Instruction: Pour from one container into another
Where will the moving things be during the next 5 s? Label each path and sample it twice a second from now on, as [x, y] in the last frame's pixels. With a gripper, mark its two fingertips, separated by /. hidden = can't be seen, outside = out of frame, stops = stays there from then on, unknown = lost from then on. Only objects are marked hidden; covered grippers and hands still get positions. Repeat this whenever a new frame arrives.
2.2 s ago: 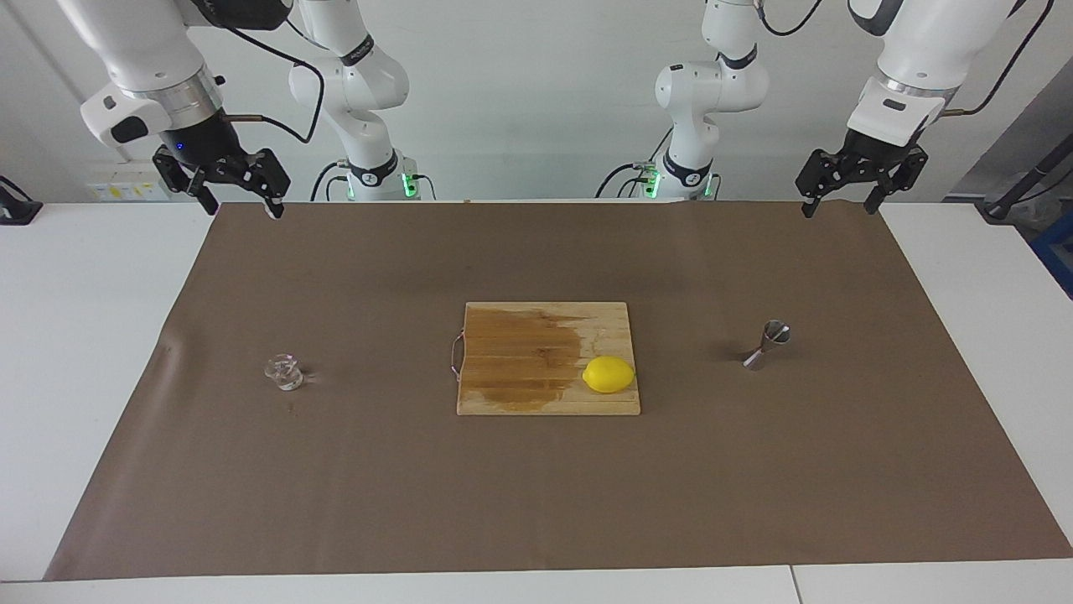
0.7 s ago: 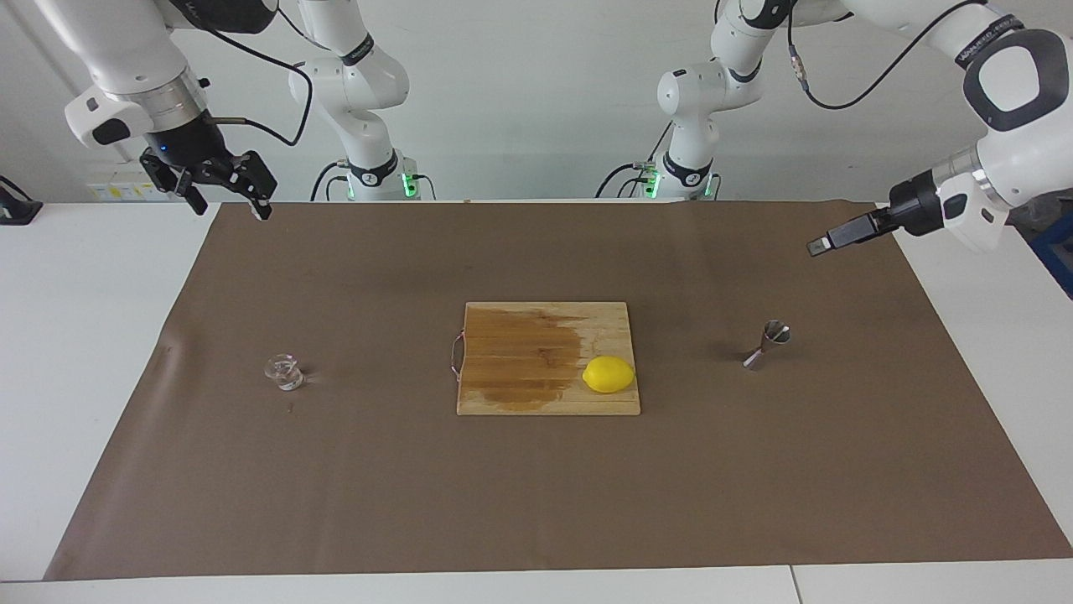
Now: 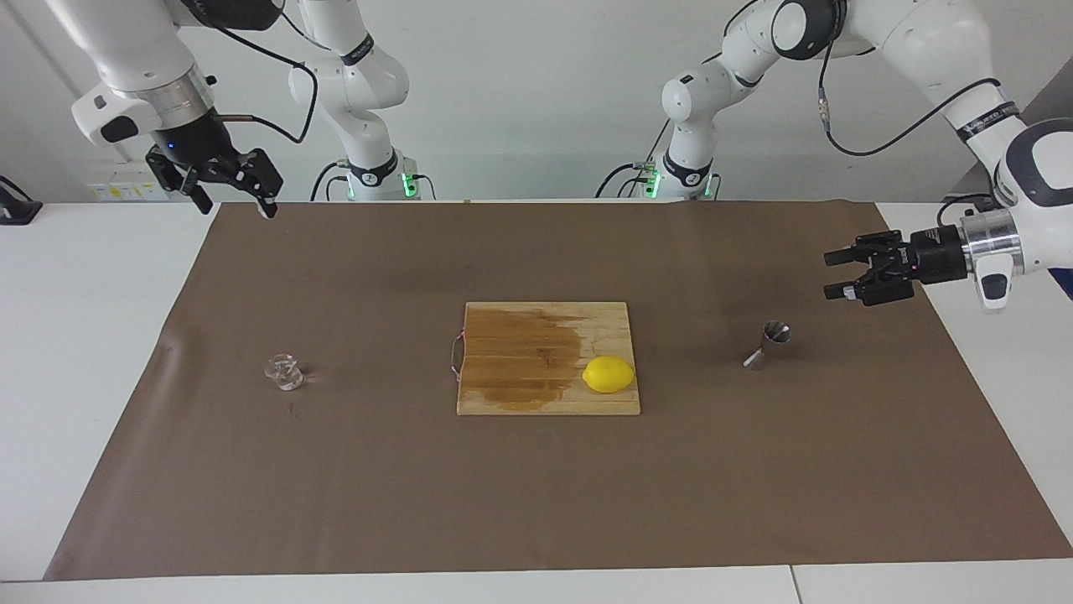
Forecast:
robot's left gripper: [829, 291]/[829, 261] [836, 307]/[825, 270] [808, 320]/[796, 280] [807, 336]/[794, 294] [804, 350]/[789, 307] [799, 360]/[783, 318] [794, 362]/[778, 320] stops

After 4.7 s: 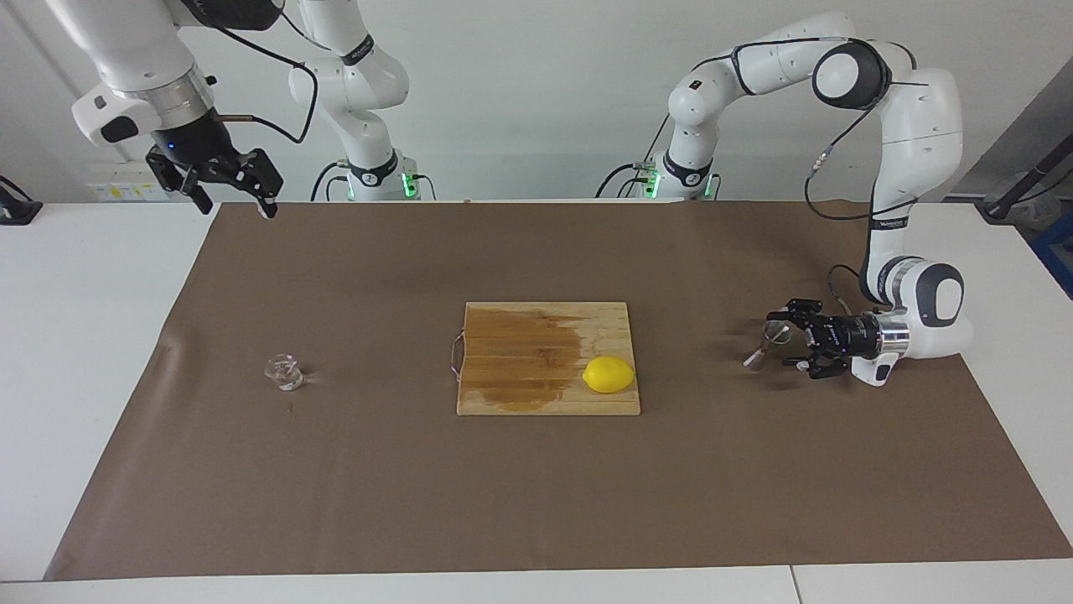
metal jigger: [768, 344] [768, 344] [768, 344] [768, 344] [764, 344] [746, 339] [698, 325] [623, 315] [566, 320] [551, 331] [549, 337]
robot's left gripper: [787, 361]/[772, 320] [787, 359]/[772, 320] [783, 354]/[771, 325] [780, 351]/[771, 328] [778, 350]/[770, 328] [770, 347]/[761, 325] [716, 329]/[709, 306] [632, 316]/[626, 294] [560, 321]/[555, 300] [558, 334]/[551, 314] [553, 339]/[546, 319]

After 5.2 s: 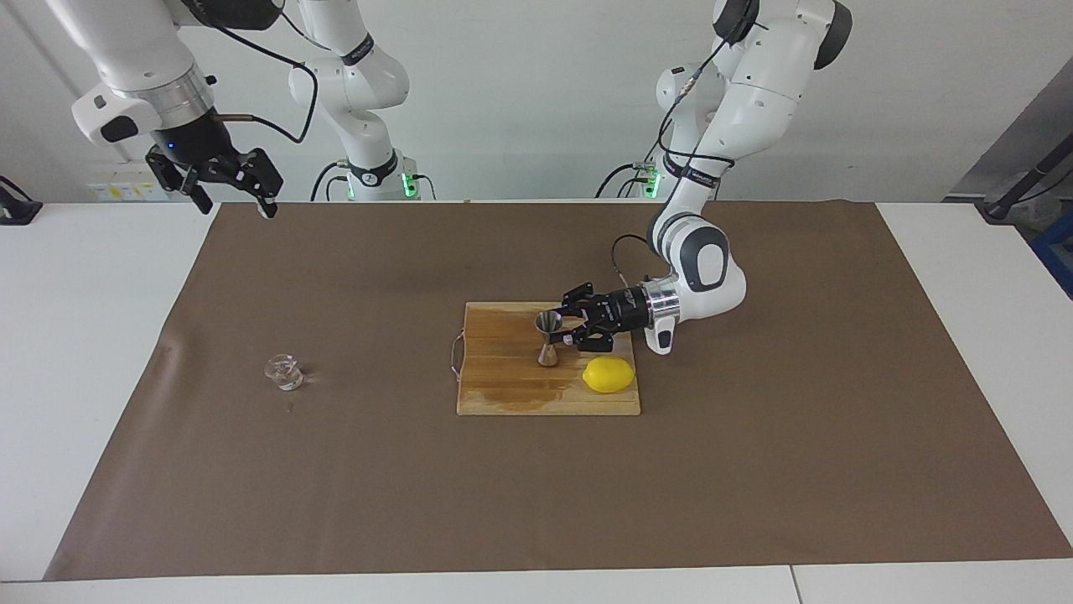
robot's left gripper: [552, 340]/[546, 320] [552, 344]/[545, 324] [555, 349]/[546, 320] [562, 354]/[549, 315] [589, 358]/[576, 321] [629, 341]/[628, 316] [677, 328]/[700, 316] [738, 306]/[781, 301] [776, 259]/[833, 259] [754, 229]/[811, 226] [747, 229]/[804, 228]

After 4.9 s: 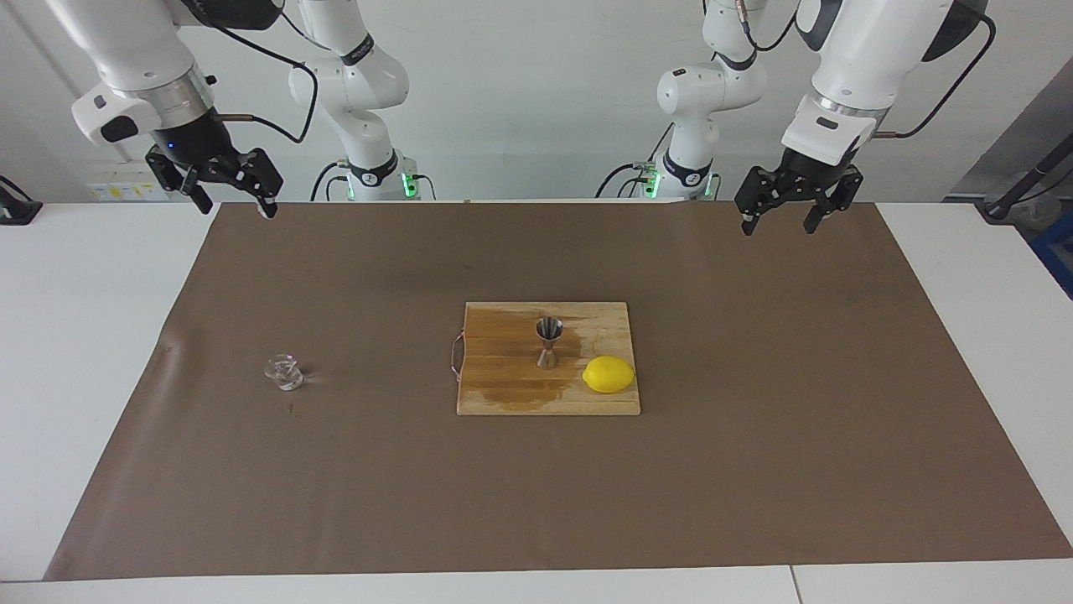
robot's left gripper: [749, 229]/[806, 228] [762, 232]/[818, 232] [770, 241]/[825, 240] [777, 238]/[832, 237] [783, 229]/[838, 228] stops

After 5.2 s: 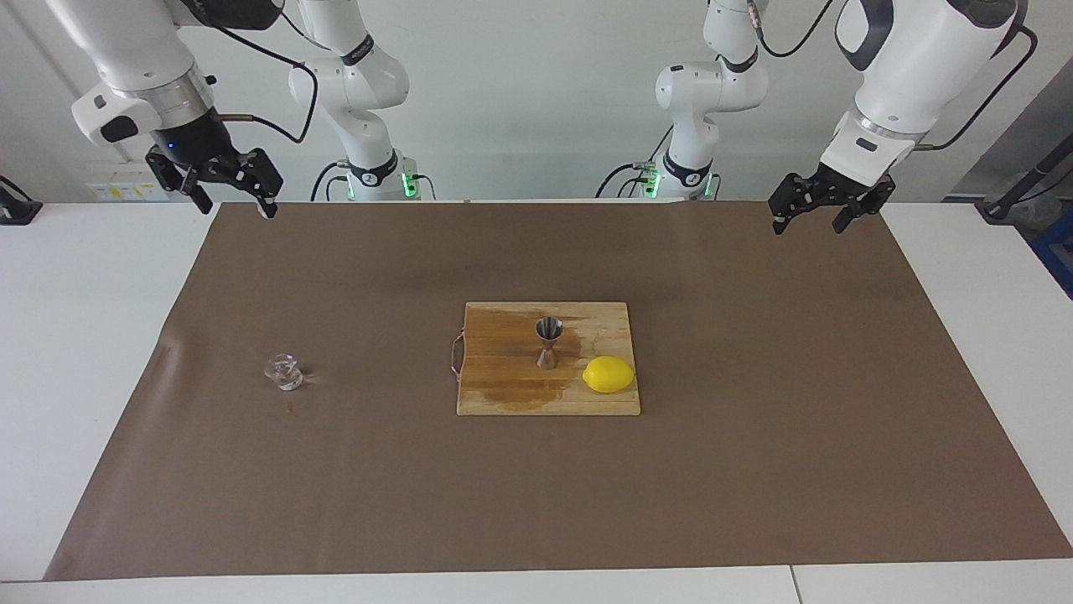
robot's right gripper: [216, 210]/[277, 212] [200, 276]/[262, 257] [211, 367]/[254, 329] [248, 385]/[274, 342] [270, 384]/[288, 341] [278, 396]/[294, 352] [281, 393]/[295, 349] [279, 390]/[292, 352] [281, 390]/[293, 353] [286, 384]/[294, 361] [284, 389]/[292, 366]

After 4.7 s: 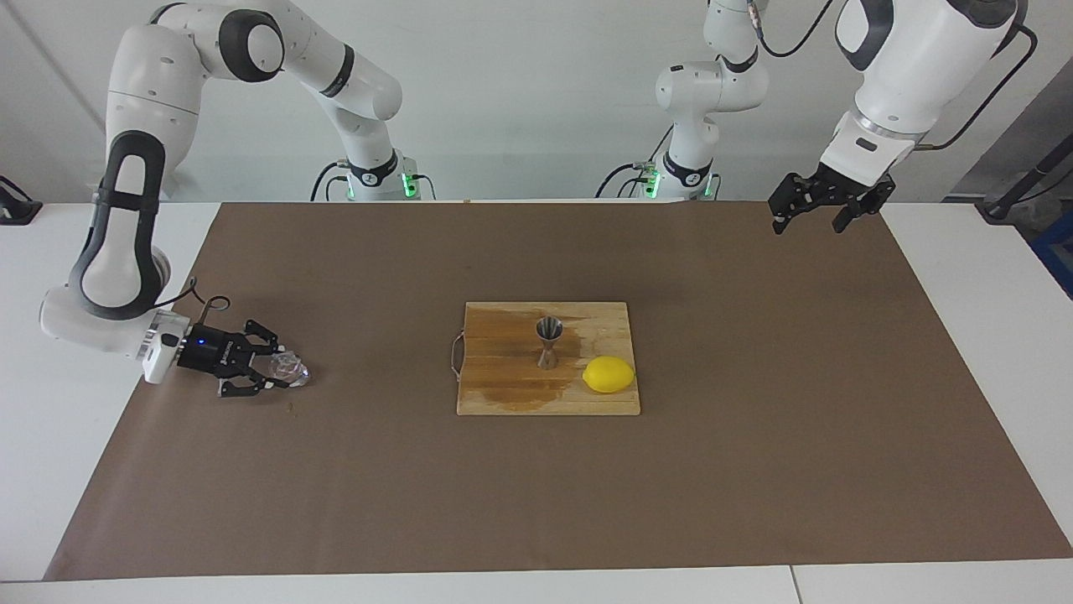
small clear glass: [290, 369] [281, 376] [293, 371] [388, 348] [505, 328] [514, 322] [521, 311] [521, 303] [524, 298] [533, 301] [530, 312]
robot's right gripper: [289, 384]/[296, 361] [279, 392]/[288, 369] [340, 375]/[347, 350] [435, 357]/[438, 332] [505, 347]/[506, 323] [522, 335]/[521, 312] [518, 333]/[518, 311] [518, 324]/[517, 301] [518, 318]/[519, 295] [527, 323]/[527, 301] [519, 333]/[520, 311]

